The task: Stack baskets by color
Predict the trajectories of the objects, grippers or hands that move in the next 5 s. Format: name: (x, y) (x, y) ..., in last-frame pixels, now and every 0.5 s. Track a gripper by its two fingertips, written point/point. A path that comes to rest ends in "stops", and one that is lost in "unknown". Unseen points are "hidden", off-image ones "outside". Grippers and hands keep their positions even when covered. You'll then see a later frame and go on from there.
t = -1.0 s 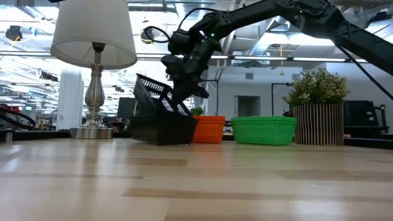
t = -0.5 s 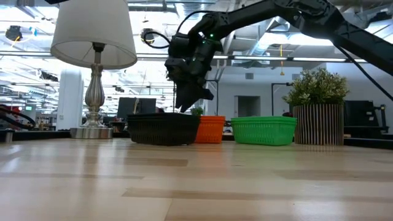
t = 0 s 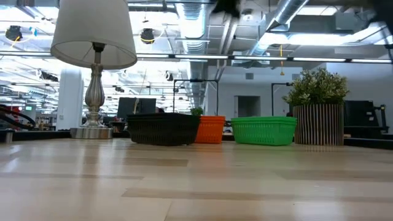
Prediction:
robot's left gripper: outside outside outside (84, 16)/outside (80, 35)/(52, 5) stops
robot's right gripper: (205, 13)/(207, 24) outside outside outside/(327, 2) outside/(341, 5) (360, 26)/(339, 36) (361, 39)/(340, 48) stops

